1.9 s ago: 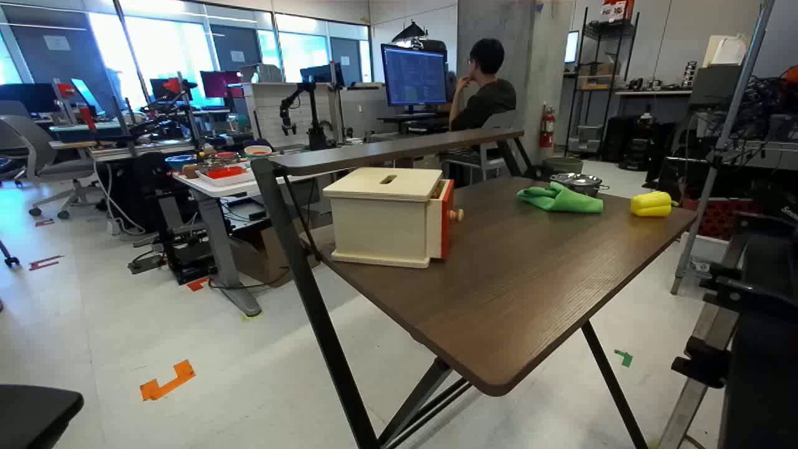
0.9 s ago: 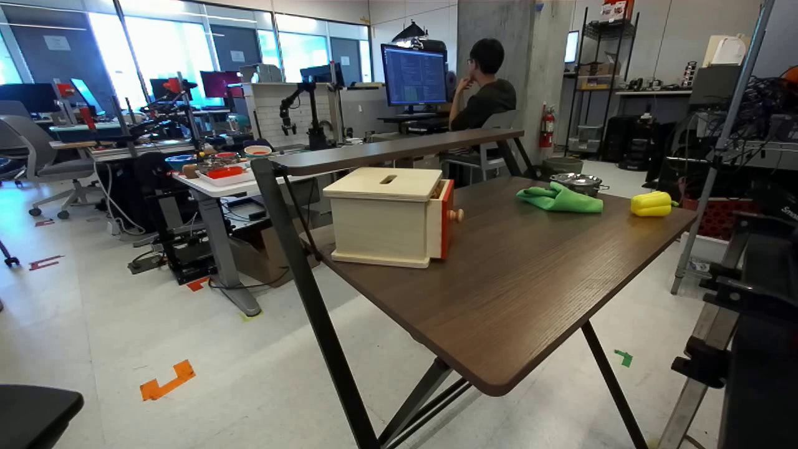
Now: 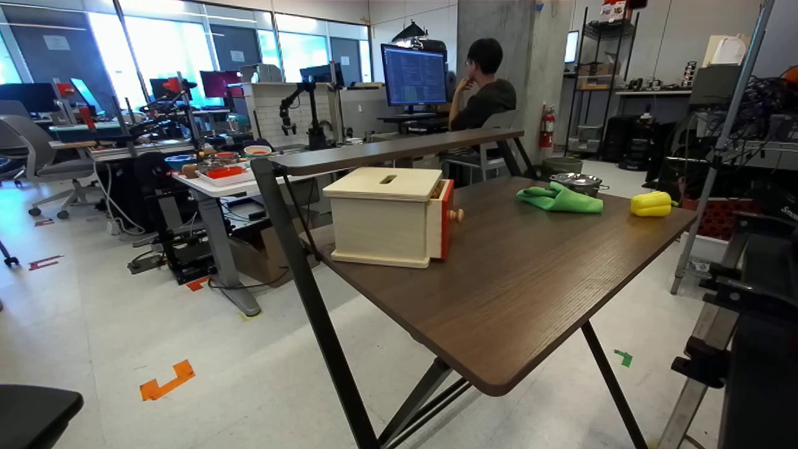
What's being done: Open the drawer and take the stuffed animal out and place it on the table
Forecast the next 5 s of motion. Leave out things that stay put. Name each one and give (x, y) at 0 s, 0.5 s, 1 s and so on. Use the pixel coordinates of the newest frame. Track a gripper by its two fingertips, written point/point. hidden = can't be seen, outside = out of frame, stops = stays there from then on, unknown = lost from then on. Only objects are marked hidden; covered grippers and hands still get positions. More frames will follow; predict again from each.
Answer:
wooden drawer with red front: (416, 220) (416, 220) (416, 220) (416, 220) (416, 220) (415, 220) (411, 220) (422, 219) (435, 219) (447, 219) (454, 221)
gripper: (639, 7)/outside (568, 105)/(561, 110) (529, 149)/(521, 164) (514, 175)/(507, 193) (488, 192)/(480, 211) (465, 208)/(457, 228) (456, 222)/(453, 231) (456, 225)/(453, 231) (472, 225)/(470, 231) (494, 225)/(493, 231) (502, 226)/(501, 232)

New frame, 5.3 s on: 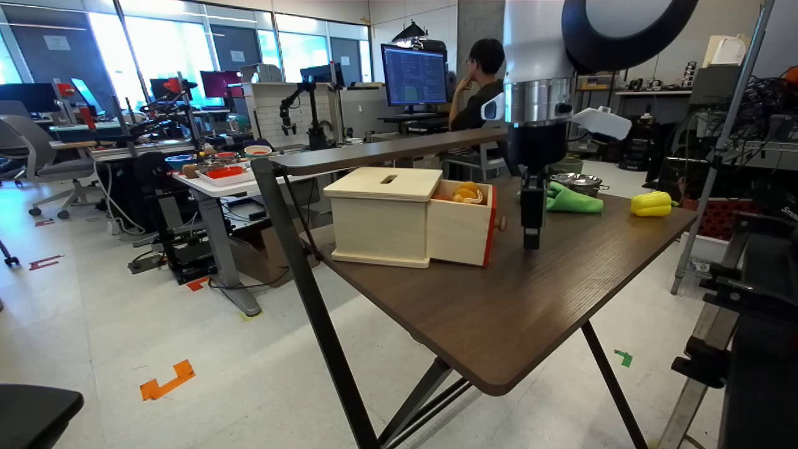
orange stuffed animal: (465, 198) (465, 198) (465, 198) (465, 198) (465, 198) (465, 198) (466, 199) (465, 196) (463, 188) (494, 177) (521, 168)
gripper: (532, 232)/(531, 246) (543, 213)/(537, 231) (521, 162)/(509, 174) (507, 160)/(491, 171) (497, 174)/(483, 184) (488, 179)/(469, 192) (475, 191)/(463, 201) (467, 195)/(464, 197) (465, 182)/(464, 183) (484, 145)/(482, 146) (532, 174)/(530, 175)

